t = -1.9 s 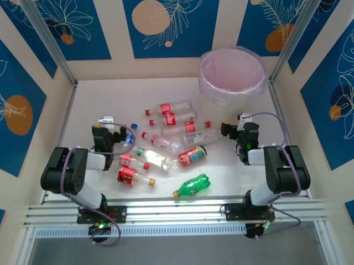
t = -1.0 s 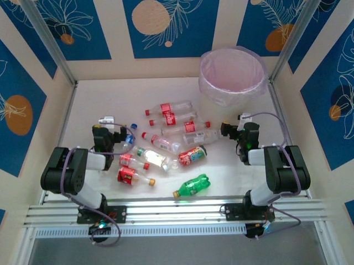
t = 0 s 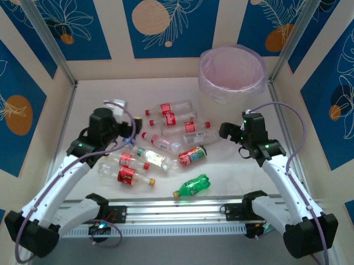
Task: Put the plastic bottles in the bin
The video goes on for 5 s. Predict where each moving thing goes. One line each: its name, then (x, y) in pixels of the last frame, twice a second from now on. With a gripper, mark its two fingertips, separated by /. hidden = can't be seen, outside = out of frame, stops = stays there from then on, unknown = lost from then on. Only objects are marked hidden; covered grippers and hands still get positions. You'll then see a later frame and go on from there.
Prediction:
green bottle with yellow cap: (192, 186) (192, 186) (192, 186) (194, 186) (199, 176) (203, 156) (208, 148) (212, 137) (220, 107) (231, 64) (226, 71)
robot's left gripper: (118, 115)/(138, 119) (177, 171)/(185, 187) (183, 182)/(191, 199) (188, 183)/(193, 195) (195, 175)/(200, 186) (199, 150)/(206, 160) (205, 148)/(212, 157) (202, 141)/(213, 154) (155, 130)/(171, 133) (124, 154)/(144, 152) (114, 168)/(134, 163)
robot's right gripper: (225, 128)/(245, 133) (231, 142)/(250, 151) (232, 141)/(250, 150) (232, 140)/(250, 150) (222, 141)/(237, 150) (207, 144)/(218, 152) (203, 137)/(210, 142) (203, 131)/(209, 134) (214, 99)/(224, 100) (228, 46)/(241, 47) (219, 63)/(231, 64)

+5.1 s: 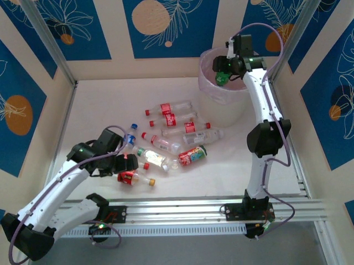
red-label bottle with yellow cap: (126, 175) (126, 175) (126, 175) (123, 173) (118, 170) (111, 155) (140, 121) (169, 118) (176, 121) (183, 110) (210, 74)
robot's left gripper: (114, 170)/(134, 165) (115, 179)/(134, 174) (116, 184)/(135, 176) (119, 184)/(136, 172) (118, 180)/(130, 171) (112, 165)/(124, 157) (144, 129)/(156, 128) (168, 130)/(177, 134) (174, 131)/(182, 137) (169, 126)/(183, 135) (138, 134)/(156, 135)
robot's right gripper: (217, 66)/(229, 67) (215, 75)/(227, 76) (211, 75)/(228, 76) (210, 68)/(229, 67) (208, 82)/(226, 81) (207, 86)/(223, 85) (184, 99)/(198, 98) (171, 98)/(184, 100) (168, 99)/(179, 101) (175, 93)/(185, 94) (210, 50)/(222, 50)

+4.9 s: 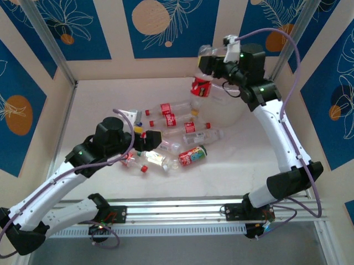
red-label bottle with yellow cap: (202, 79) (240, 53) (248, 41) (236, 54) (227, 69) hidden hidden hidden hidden hidden hidden
red-label bottle with red cap: (125, 158) (125, 158) (125, 158) (125, 158) (125, 158) (125, 158) (125, 158) (125, 158) (121, 156) (134, 130) (157, 117)
robot's left gripper: (142, 129)/(160, 133) (124, 158)/(141, 150) (124, 164)/(141, 155) (126, 165)/(141, 156) (126, 165)/(141, 157) (120, 167)/(138, 158) (119, 167)/(136, 157) (122, 166)/(138, 157) (123, 168)/(133, 161) (126, 138)/(137, 135) (160, 129)/(170, 132)
robot's right gripper: (201, 59)/(213, 59) (243, 33)/(256, 35) (260, 20)/(271, 25) (235, 36)/(247, 39) (222, 54)/(234, 54) (217, 65)/(232, 66) (218, 63)/(238, 64) (220, 63)/(240, 62) (212, 74)/(230, 73) (183, 86)/(200, 79) (155, 92)/(171, 87)

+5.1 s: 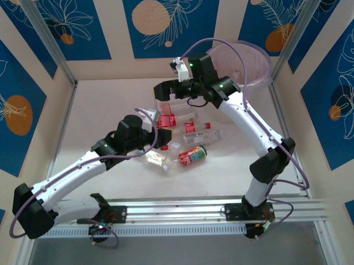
red-label bottle with red cap: (163, 116) (164, 114) (164, 113) (172, 90) (195, 64) (227, 47) (238, 51) (234, 69) (234, 75) hidden (235, 78)
robot's left gripper: (162, 128)/(171, 131) (164, 126)/(173, 130) (163, 126)/(172, 130) (150, 132)/(167, 136) (137, 153)/(153, 146) (135, 158)/(150, 148) (136, 159)/(150, 149) (136, 159)/(149, 149) stops
robot's right gripper: (155, 93)/(171, 89) (154, 93)/(169, 92) (156, 94)/(165, 94) (162, 79)/(172, 77) (199, 34)/(211, 32) (247, 14)/(262, 15) (237, 36)/(251, 36) (231, 58)/(243, 57) (228, 67)/(239, 66) (224, 70)/(241, 69) (225, 62)/(245, 60)

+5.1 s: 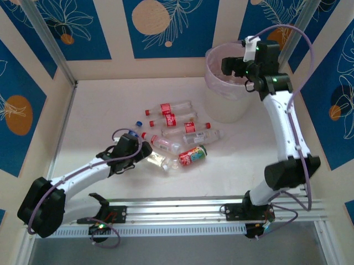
clear bottle with green neck band: (152, 157) (152, 157) (152, 157) (150, 159) (147, 163) (148, 157) (153, 144) (159, 137) (160, 135) (160, 134) (180, 108)
robot's left gripper: (132, 158)/(147, 149) (128, 149)/(146, 144) (129, 159)/(142, 148) (133, 157)/(140, 150) (132, 153)/(137, 148) (131, 143)/(136, 139) (144, 127)/(149, 123) (154, 120)/(158, 117) (155, 118)/(159, 115) (153, 122)/(161, 114) (134, 129)/(146, 120)
robot's right gripper: (226, 62)/(247, 61) (221, 95)/(241, 95) (221, 101)/(240, 101) (219, 105)/(238, 105) (213, 107)/(232, 107) (174, 131)/(189, 124) (154, 142)/(169, 136) (158, 139)/(172, 137) (158, 138)/(168, 137) (160, 137)/(168, 137) (166, 127)/(175, 125)

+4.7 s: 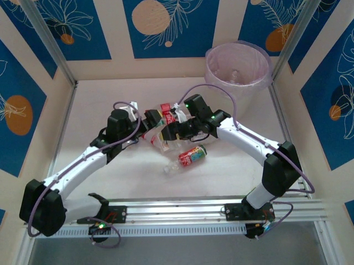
clear bottle with green neck band: (160, 134) (194, 91) (227, 51) (233, 58) (231, 70) (228, 74) (226, 76) (224, 77) stops
robot's left gripper: (149, 123)/(160, 114) (129, 138)/(143, 129) (125, 147)/(141, 141) (131, 153)/(148, 149) (135, 154)/(151, 150) (136, 155)/(153, 153) (141, 155)/(159, 157) (160, 151)/(175, 159) (174, 153)/(184, 163) (176, 158)/(186, 169) (177, 161)/(184, 168)
robot's right gripper: (162, 138)/(169, 137) (174, 110)/(183, 107) (223, 54)/(235, 52) (230, 61)/(240, 61) (228, 76)/(237, 77) (224, 79)/(237, 80) (223, 76)/(240, 76) (232, 65)/(252, 66) (227, 100)/(247, 101) (226, 125)/(244, 129) (226, 131)/(242, 137)

